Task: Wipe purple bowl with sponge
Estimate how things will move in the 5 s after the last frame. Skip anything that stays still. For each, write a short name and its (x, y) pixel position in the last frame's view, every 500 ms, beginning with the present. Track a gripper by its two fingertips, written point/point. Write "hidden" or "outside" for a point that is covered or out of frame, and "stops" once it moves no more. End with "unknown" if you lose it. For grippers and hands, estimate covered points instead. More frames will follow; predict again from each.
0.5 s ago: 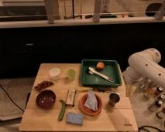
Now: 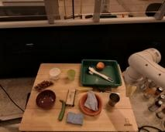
robot's right gripper: (129, 96)/(124, 78) (129, 96)/(124, 78) (129, 96)/(124, 78) (123, 100)/(117, 81) (119, 104)/(114, 85) (115, 110)/(109, 89) (110, 114)/(103, 93) (104, 117)/(97, 96) (99, 120)/(91, 99) (93, 123)/(87, 101) (88, 125)/(82, 103)

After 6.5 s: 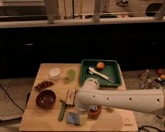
blue sponge: (75, 119) (75, 119) (75, 119) (74, 119) (74, 119) (73, 120) (72, 120) (71, 118) (69, 116) (67, 114) (65, 113)
robot's right gripper: (82, 125)/(76, 105) (80, 127)/(75, 106) (79, 128)/(76, 107) (78, 129)/(76, 109) (77, 130)/(76, 111) (77, 124)/(76, 117) (75, 120)/(75, 119) (73, 119)/(73, 118) (71, 118)/(71, 115) (69, 116)/(69, 113) (67, 116)/(66, 110)

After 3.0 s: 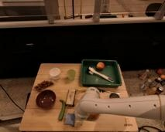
blue sponge: (72, 120) (71, 118) (69, 116) (67, 114) (65, 113) (63, 111) (61, 109) (59, 107) (57, 105) (55, 103) (53, 101)
robot's right gripper: (75, 120)/(75, 119) (73, 119)/(73, 118) (71, 118)/(71, 115) (69, 116)/(69, 113) (67, 116)/(66, 110) (65, 111)/(64, 108) (61, 111)/(60, 107) (58, 109)/(57, 107) (56, 107)/(55, 105) (55, 104)/(54, 102) (55, 101)/(54, 100)

